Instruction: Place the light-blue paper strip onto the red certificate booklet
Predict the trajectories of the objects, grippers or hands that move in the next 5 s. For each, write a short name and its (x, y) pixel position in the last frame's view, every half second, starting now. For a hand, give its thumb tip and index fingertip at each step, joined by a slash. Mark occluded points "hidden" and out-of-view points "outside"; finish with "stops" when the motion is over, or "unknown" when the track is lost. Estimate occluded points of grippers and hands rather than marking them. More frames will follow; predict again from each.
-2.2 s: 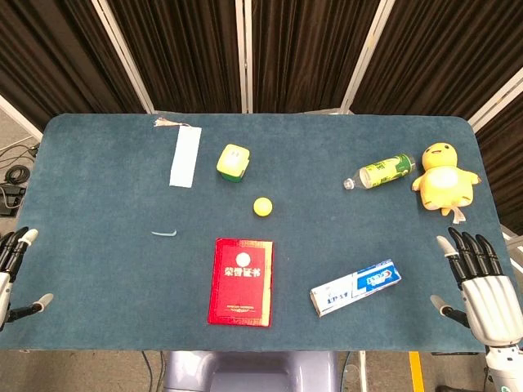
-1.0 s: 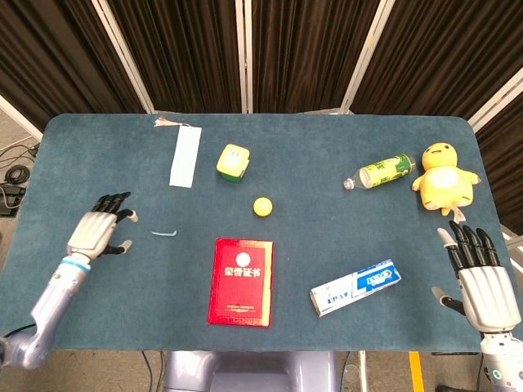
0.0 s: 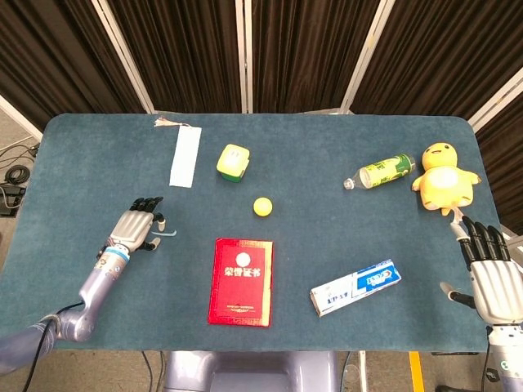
light-blue paper strip: (164, 234) (164, 236) (191, 240) (226, 259) (237, 269) stops
left robot hand: (159, 239)/(162, 229) (161, 236)/(162, 234) (187, 240)/(190, 236) (228, 259)/(231, 255) (236, 266)/(258, 243) (195, 248)/(213, 199) (111, 249)/(104, 187) (70, 257)/(54, 193) (71, 257)/(55, 193) (68, 255)/(51, 191) (66, 253)/(48, 189)
right robot hand: (441, 283)/(452, 223) (443, 283)/(454, 222) (445, 282)/(456, 220) (451, 279)/(467, 219) (453, 278)/(471, 218) (448, 281)/(462, 219) (430, 273)/(431, 221) (366, 263)/(351, 236) (274, 267)/(262, 259) (243, 273)/(235, 269) (235, 278)/(229, 274)

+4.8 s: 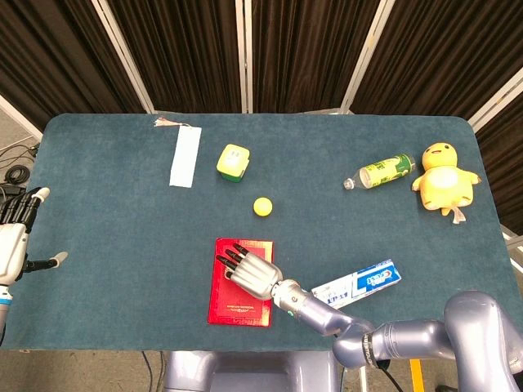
right robot hand: (234, 277)/(227, 274) (237, 278)/(231, 274) (244, 279)/(239, 275) (245, 279)/(240, 275) (246, 278)/(241, 276) (241, 283)/(236, 278) (247, 279)/(242, 277) stops

